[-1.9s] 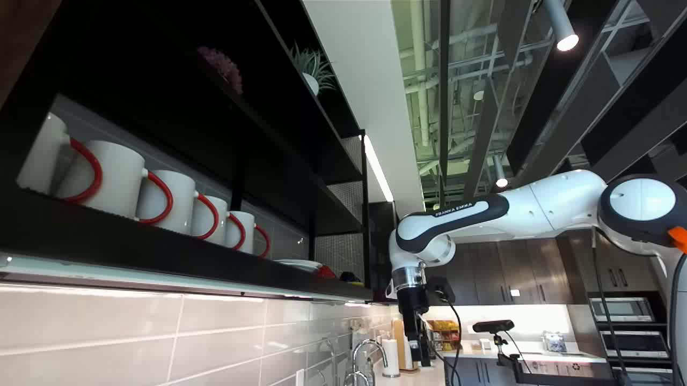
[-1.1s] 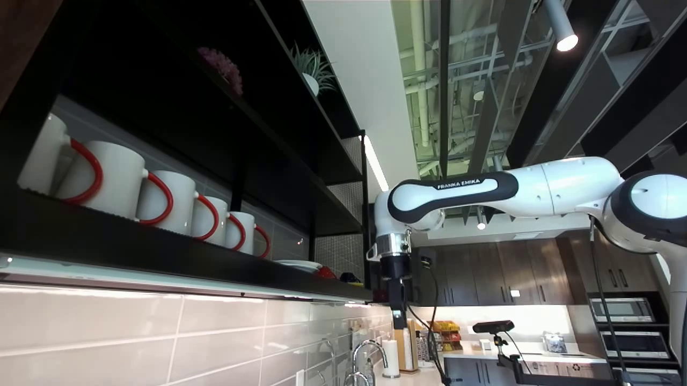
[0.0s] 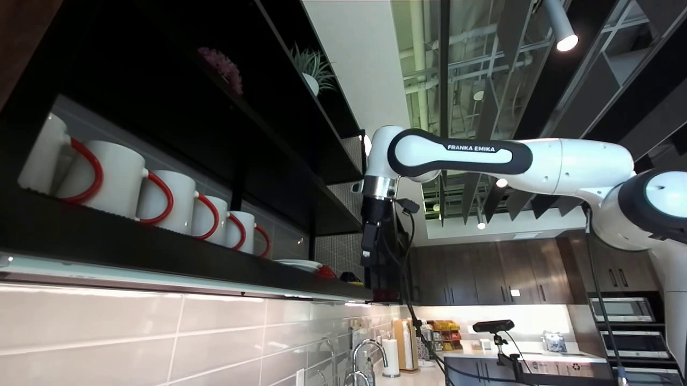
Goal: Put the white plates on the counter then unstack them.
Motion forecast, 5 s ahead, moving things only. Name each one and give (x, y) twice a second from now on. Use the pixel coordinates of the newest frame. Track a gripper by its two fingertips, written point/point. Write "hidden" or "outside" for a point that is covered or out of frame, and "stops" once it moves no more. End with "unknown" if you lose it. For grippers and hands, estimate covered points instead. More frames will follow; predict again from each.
gripper: (370, 259)/(365, 266) (376, 233)/(363, 235) (373, 233)/(359, 235) (354, 234)/(343, 237) (329, 245)/(323, 252) (317, 245)/(314, 257) (309, 247)/(306, 260) (302, 252)/(299, 267) (297, 247)/(293, 262) (300, 246)/(296, 261) (300, 254)/(295, 268)

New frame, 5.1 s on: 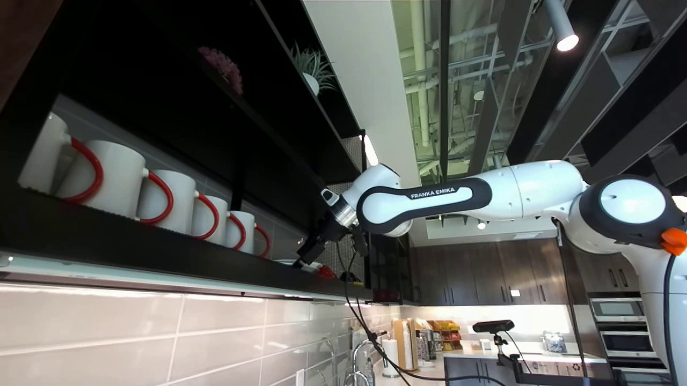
white plate: (298, 264) (295, 260) (299, 251) (325, 253) (338, 262) (360, 284) (368, 328) (371, 333) (384, 375) hidden hidden
white plate: (297, 267) (293, 263) (296, 253) (322, 255) (335, 264) (357, 286) (365, 330) (368, 335) (381, 377) hidden hidden
gripper: (299, 255)/(295, 269) (297, 262)/(293, 267) (299, 249)/(298, 250) (319, 245)/(318, 246) (328, 256)/(326, 256) (349, 276)/(347, 276) (357, 318)/(356, 319) (358, 321)/(356, 322) outside outside outside

